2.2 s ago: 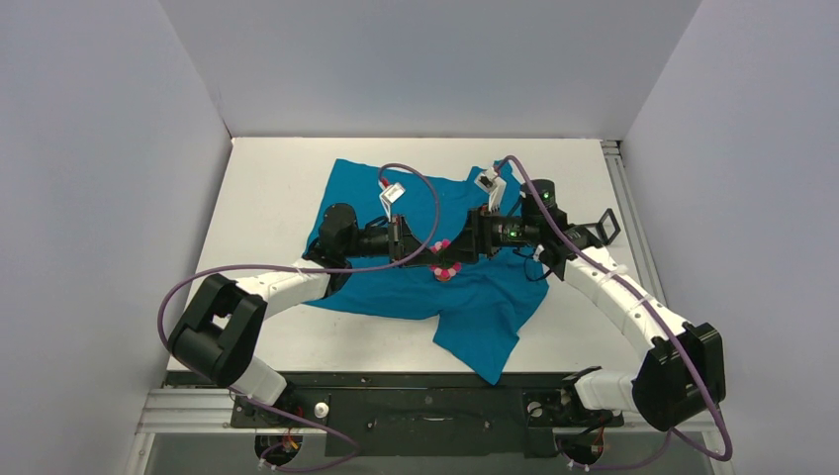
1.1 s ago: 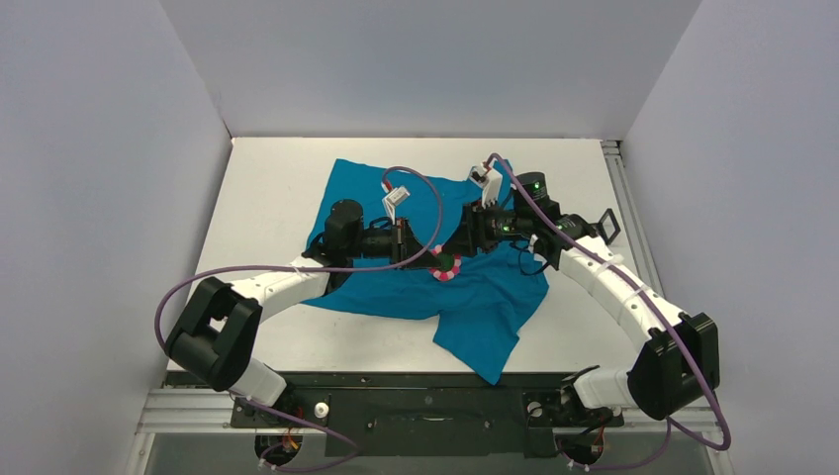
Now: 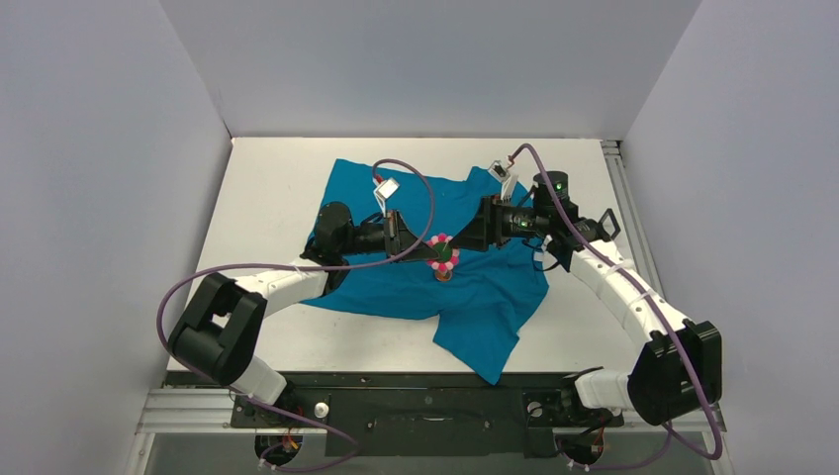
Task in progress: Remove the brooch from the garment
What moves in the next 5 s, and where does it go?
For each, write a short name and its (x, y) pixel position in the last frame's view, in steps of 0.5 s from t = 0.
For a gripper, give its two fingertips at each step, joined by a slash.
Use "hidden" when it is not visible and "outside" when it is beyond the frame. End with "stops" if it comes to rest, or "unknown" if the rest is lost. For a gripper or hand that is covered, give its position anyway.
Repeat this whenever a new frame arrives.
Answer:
pink flower brooch: (442, 253) (441, 252) (441, 251) (440, 254) (439, 258) hidden hidden hidden (424, 258) (425, 250) (427, 243)
robot's left gripper: (439, 254)/(439, 254) (438, 252)/(438, 252) (438, 252)/(438, 252) (437, 255)/(438, 255) (441, 256)/(441, 256) (438, 253)/(438, 253) (415, 242)/(416, 245) (418, 230)/(419, 231) (430, 251)/(430, 250) (435, 227)/(435, 226) (437, 243)/(437, 243)
robot's right gripper: (450, 243)/(459, 238) (447, 245)/(454, 242) (444, 243)/(445, 242) (441, 250)/(442, 249) (441, 252)/(442, 250) (449, 244)/(458, 239) (471, 233)/(486, 231) (477, 235)/(493, 235) (456, 249)/(468, 244) (451, 235)/(462, 232) (450, 222)/(461, 220)

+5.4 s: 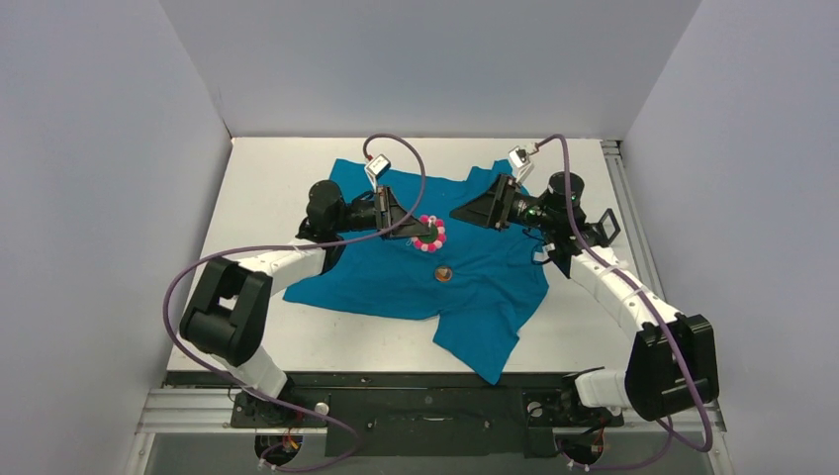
pink flower brooch: (427, 234) (429, 232) (430, 231) (432, 230) (433, 232) (434, 234) (431, 236) (431, 236) (431, 233) (428, 226) (422, 214)
robot's left gripper: (432, 231)/(432, 230) (432, 225)/(432, 225) (433, 225)/(433, 225) (436, 228)/(435, 227) (438, 230)/(438, 230) (437, 231)/(437, 231) (436, 233)/(436, 233) (434, 235)/(435, 235) (434, 229)/(435, 229) (430, 220)/(431, 220) (423, 208)/(423, 208)
robot's right gripper: (450, 213)/(459, 215) (438, 222)/(444, 220) (436, 226)/(441, 224) (433, 226)/(437, 224) (433, 227)/(435, 226) (433, 227)/(435, 227) (432, 230)/(435, 229) (432, 232)/(434, 232) (433, 226)/(436, 226) (438, 217)/(440, 217) (439, 209)/(444, 208)

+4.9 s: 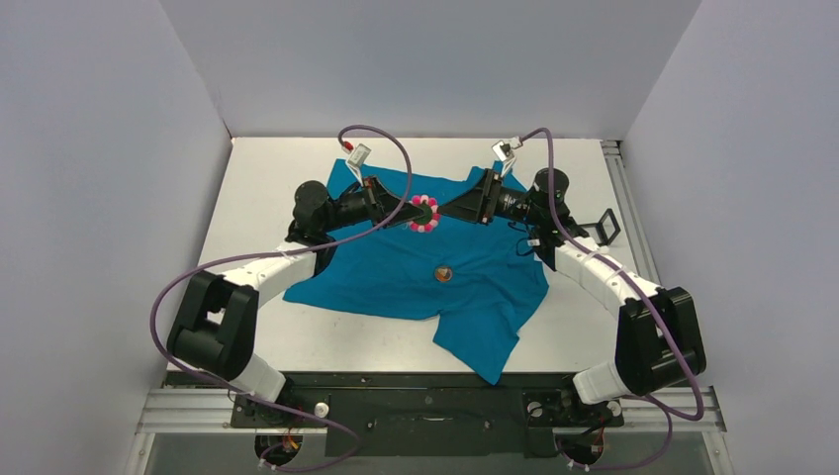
robot's right gripper: (438, 208)/(443, 209) (436, 215)/(442, 213) (431, 209)/(433, 207) stops

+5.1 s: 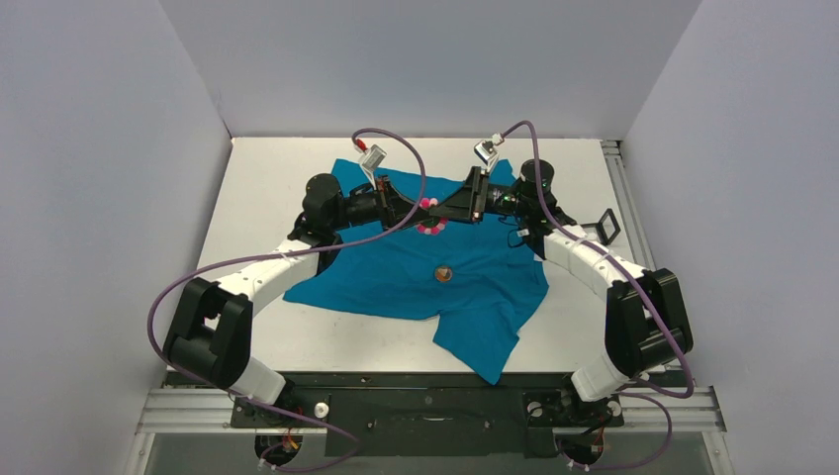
pink flower brooch: (430, 217) (431, 215) (433, 214) (431, 215) (433, 215) (435, 213) (471, 209) (558, 211) (602, 226) (602, 230) (595, 233)
robot's left gripper: (433, 213)/(434, 214) (434, 211)/(435, 212) (435, 211)/(435, 212) (433, 211)/(433, 212) (433, 212)/(434, 213) (430, 212)/(434, 213) (421, 213)/(426, 214) (399, 206)/(418, 211) (375, 209)/(404, 212) (369, 210)/(400, 212) (367, 212)/(398, 213)
robot's right gripper: (431, 210)/(432, 212) (433, 208)/(434, 210) (434, 207)/(435, 208) (443, 198)/(444, 199) (437, 213)/(438, 213) (439, 213)/(439, 213) (452, 208)/(453, 208) (561, 206)/(565, 205) (606, 222)/(610, 220) (600, 224)/(604, 222) (593, 224)/(596, 222)

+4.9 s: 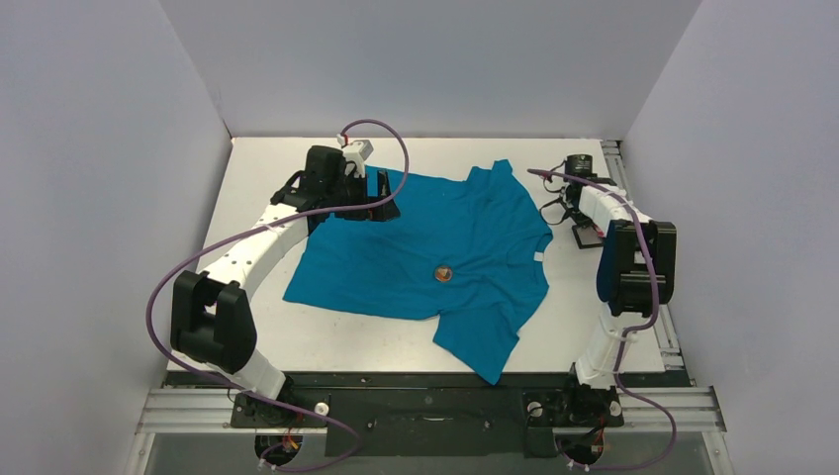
robot's left gripper: (367, 212)/(399, 213) (367, 211)/(398, 213) (371, 212)/(401, 216) (383, 224)/(406, 237) (431, 262)/(433, 285) (443, 258)/(446, 275) (446, 265)/(451, 282) (445, 266)/(450, 277) (438, 261)/(444, 275) (437, 269)/(442, 279) (438, 270)/(440, 273)
robot's right gripper: (593, 224)/(597, 222) (590, 230)/(596, 225) (580, 240)/(594, 229) (563, 225)/(582, 214) (507, 240)/(524, 234) (514, 245)/(529, 246) (516, 244)/(531, 245) (511, 245)/(525, 245) (498, 250)/(511, 249) (498, 250)/(511, 249) (489, 265)/(499, 261)

